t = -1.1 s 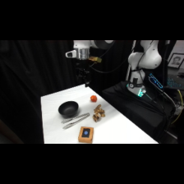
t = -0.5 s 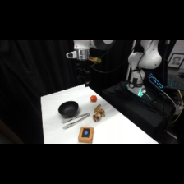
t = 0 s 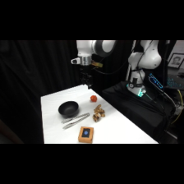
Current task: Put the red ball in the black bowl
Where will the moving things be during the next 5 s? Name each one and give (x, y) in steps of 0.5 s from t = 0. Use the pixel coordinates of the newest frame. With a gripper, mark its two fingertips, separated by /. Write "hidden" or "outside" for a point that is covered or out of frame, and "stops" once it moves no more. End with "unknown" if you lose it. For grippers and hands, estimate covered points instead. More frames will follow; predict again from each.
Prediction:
red ball: (94, 99) (94, 99) (94, 99) (94, 99) (94, 99) (94, 99) (93, 99) (92, 98) (92, 94) (89, 88) (80, 84)
gripper: (84, 84)/(89, 89) (87, 87)/(91, 91) (89, 88)/(92, 92) (91, 91)/(93, 95) (92, 93)/(95, 98) (93, 95)/(95, 100) (93, 98)/(94, 100) (92, 98)/(92, 98) (92, 94)/(92, 94) (89, 88)/(89, 88) (81, 84)/(81, 85)

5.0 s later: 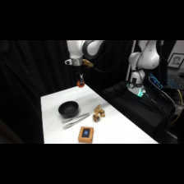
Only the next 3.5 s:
red ball: (80, 84) (74, 88) (68, 92) (68, 99) (69, 104) (69, 108) stops
gripper: (81, 84)/(81, 85) (72, 87)/(72, 87) (68, 93)/(69, 93) (69, 99)/(69, 100) (69, 103)/(69, 104) (68, 102)/(69, 105) (66, 96)/(67, 102) (65, 86)/(67, 91)

